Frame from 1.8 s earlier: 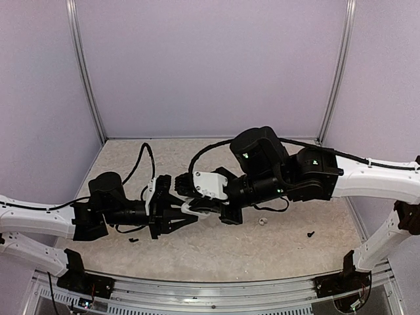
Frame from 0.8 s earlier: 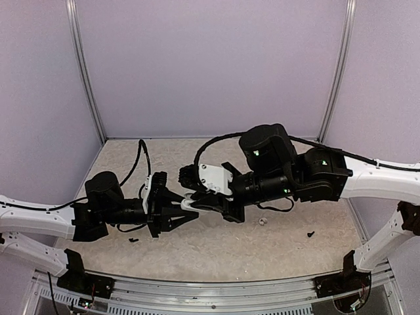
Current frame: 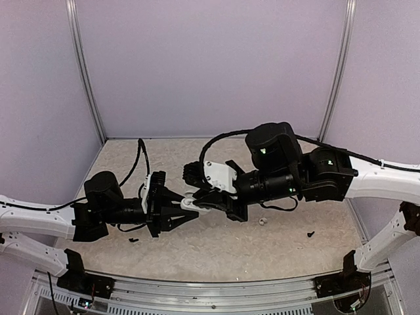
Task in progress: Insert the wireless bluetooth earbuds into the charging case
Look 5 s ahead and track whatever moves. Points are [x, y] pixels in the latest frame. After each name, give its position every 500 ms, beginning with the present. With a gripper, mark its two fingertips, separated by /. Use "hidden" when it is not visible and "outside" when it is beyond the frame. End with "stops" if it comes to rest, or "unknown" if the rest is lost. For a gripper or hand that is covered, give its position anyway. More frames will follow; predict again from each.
white charging case: [196, 202] [196, 204] [196, 201] [196, 197] [196, 194] stops
white earbud: [188, 203] [188, 204] [188, 202] [188, 198] [188, 195] stops
robot's left gripper: [197, 204]/[197, 213] [197, 205]/[198, 214] [197, 205]/[197, 214] [197, 200]/[197, 208] [196, 196]/[197, 205] stops
robot's right gripper: [195, 202]/[195, 196] [195, 201]/[195, 199] [194, 204]/[194, 201] [219, 187]/[222, 171] [255, 194]/[260, 190] [259, 213]/[269, 206] [263, 226]/[277, 218] [263, 227]/[278, 217] [256, 221]/[272, 211] [252, 208]/[265, 200] [257, 217]/[270, 209]

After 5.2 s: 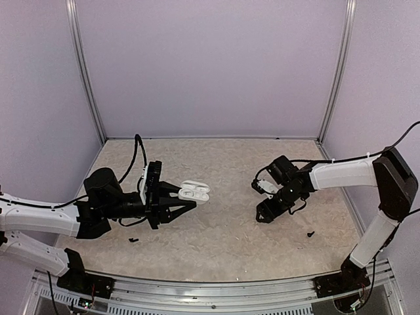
white earbud: [261, 217] hidden [264, 216] [264, 216] [264, 217] [263, 218] [262, 217] [244, 197] [220, 179] [221, 177] [232, 185]
robot's right gripper: [257, 220]/[270, 211] [259, 220]/[271, 212] [260, 215]/[272, 209] [263, 206]/[273, 201] [265, 213]/[272, 209] [263, 215]/[268, 213] [263, 214]/[264, 213] [248, 179]/[248, 179] [221, 179]/[221, 179] [222, 177]/[222, 176] [235, 195]/[235, 194]

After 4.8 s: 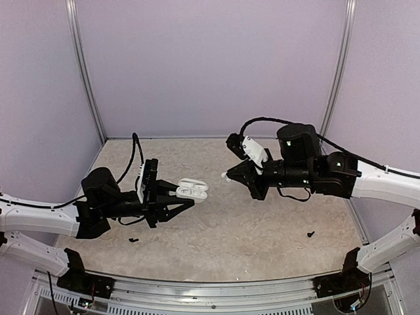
white earbud: [226, 176] [244, 202] [252, 213] [248, 216] [244, 219] [241, 220] [241, 220] [241, 220] [241, 220] hidden hidden
robot's right gripper: [229, 174]/[229, 174] [246, 204]/[246, 204] [254, 211]/[255, 211] [246, 217]/[249, 218] [238, 216]/[243, 218] [233, 182]/[240, 177] [248, 212]/[254, 202] [248, 224]/[255, 210] [242, 225]/[249, 211] [238, 222]/[246, 209] [232, 213]/[240, 202]

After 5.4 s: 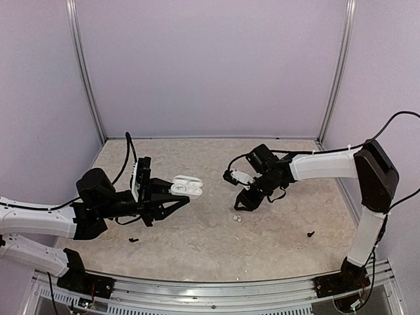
robot's right gripper: [236, 208]/[241, 201] [237, 214]/[241, 207] [237, 218]/[241, 213] [237, 219]/[239, 216] [237, 220]/[239, 216] [237, 219]/[241, 214] [237, 221]/[241, 216] [236, 217]/[241, 211] [240, 210]/[243, 206] [240, 215]/[244, 211] [238, 220]/[242, 215]

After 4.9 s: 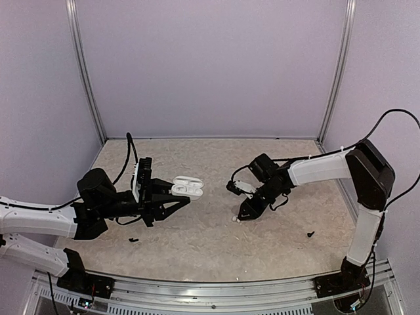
white charging case: [188, 188] [188, 188] [188, 188] [188, 191] [191, 197] [193, 200] stops
white earbud: [180, 189] [180, 190] [180, 190] [181, 193] [183, 198] [186, 201] stops
white earbud: [236, 219] [234, 220] [234, 217] [228, 181] [212, 194] [203, 197] [201, 203] stops
robot's left gripper: [188, 190]/[188, 198] [188, 191]/[188, 199] [188, 191]/[188, 199] [188, 194]/[189, 202] [191, 199]/[192, 208] [193, 203]/[193, 211] stops
robot's right gripper: [239, 219]/[243, 215] [237, 222]/[239, 218] [237, 220]/[238, 219] [233, 183]/[234, 182] [224, 196]/[224, 195] [210, 198]/[210, 198] [207, 205]/[207, 204] [206, 210]/[207, 202] [206, 206]/[207, 199] [204, 204]/[204, 201] [204, 207]/[204, 205]

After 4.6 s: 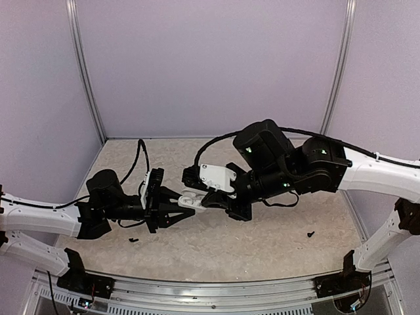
white charging case: [194, 201] [194, 201] [194, 200] [194, 197] [194, 196] [194, 196] [194, 193] [198, 173] [199, 173] hidden hidden
robot's left gripper: [194, 203]/[194, 211] [194, 203]/[194, 211] [194, 202]/[194, 210] [194, 200]/[194, 208] [194, 197]/[195, 206] [194, 197]/[195, 205] [194, 196]/[195, 204] [200, 175]/[201, 180] [200, 175]/[202, 179] [200, 177]/[203, 180] [203, 180]/[205, 183]
robot's right gripper: [204, 205]/[204, 203] [203, 208]/[204, 203] [206, 206]/[209, 178] [202, 217]/[207, 179] [201, 222]/[202, 188] [201, 221]/[201, 190] [205, 217]/[206, 187] [205, 195]/[214, 163] [203, 192]/[209, 166] [202, 183]/[206, 169] [204, 187]/[208, 173]

